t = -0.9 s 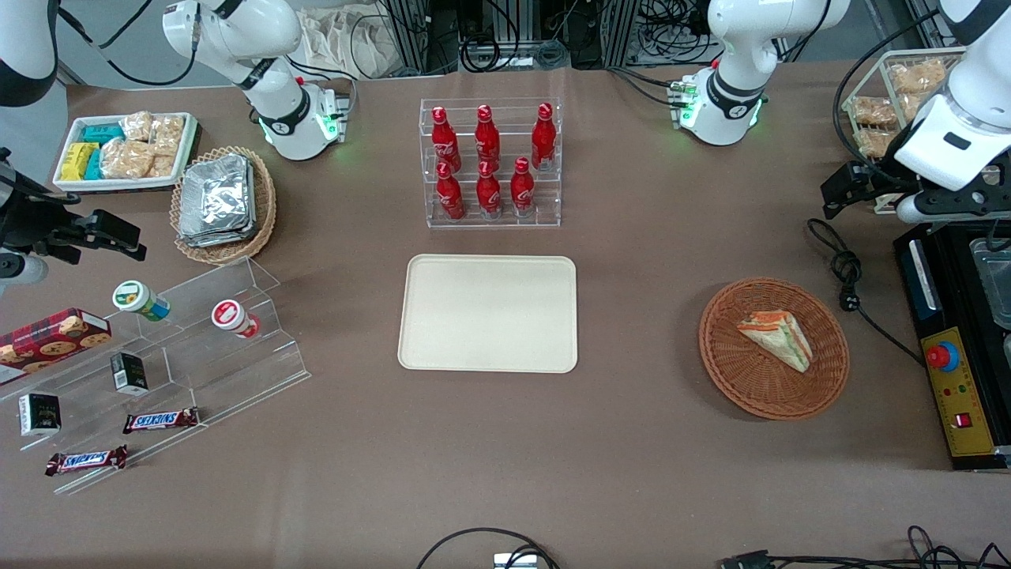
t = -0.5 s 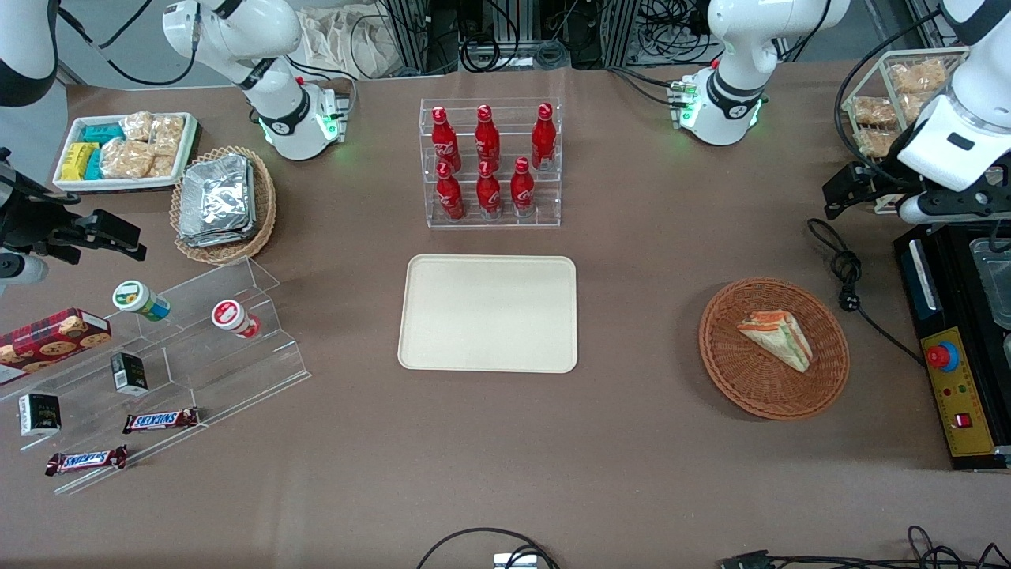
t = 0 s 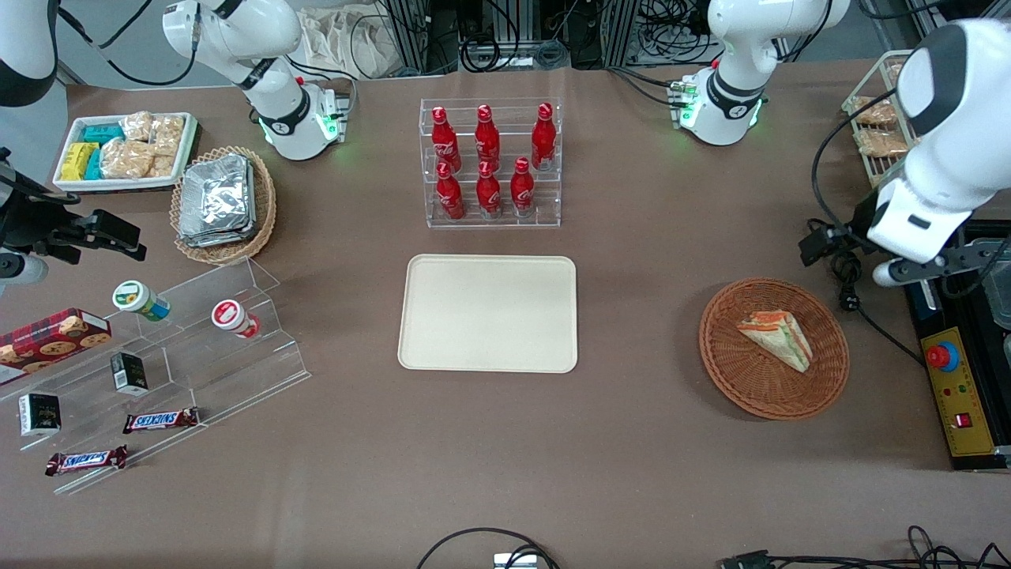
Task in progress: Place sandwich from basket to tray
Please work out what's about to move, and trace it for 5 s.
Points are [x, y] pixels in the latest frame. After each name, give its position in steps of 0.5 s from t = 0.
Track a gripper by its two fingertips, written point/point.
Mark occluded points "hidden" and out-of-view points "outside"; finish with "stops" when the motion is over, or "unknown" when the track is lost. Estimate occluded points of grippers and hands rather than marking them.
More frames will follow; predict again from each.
wrapped triangular sandwich: [777, 338] [777, 338] [777, 338] [777, 338] [787, 336] [800, 332] [778, 306] [675, 288] [605, 294] [561, 307] [548, 315]
gripper: [807, 261]/[862, 249] [792, 301]/[833, 275] [772, 335]/[802, 303] [767, 343]/[795, 311] [771, 339]/[783, 324] [801, 330]/[809, 321] [774, 289]/[783, 285] [674, 259]/[683, 257] [589, 256]/[597, 256] [549, 277]/[556, 278] [545, 299]/[551, 300]

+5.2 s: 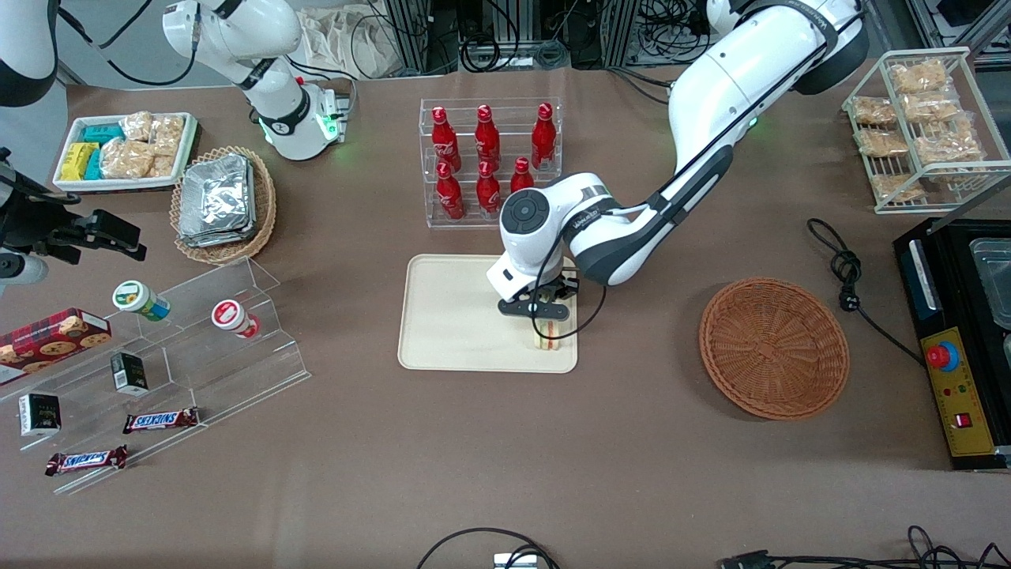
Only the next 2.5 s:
gripper: [543, 299]/[553, 300] [530, 300]/[569, 299] [560, 303]/[607, 295] [679, 306]/[735, 298] [771, 291]/[832, 287] [802, 259]/[866, 256]

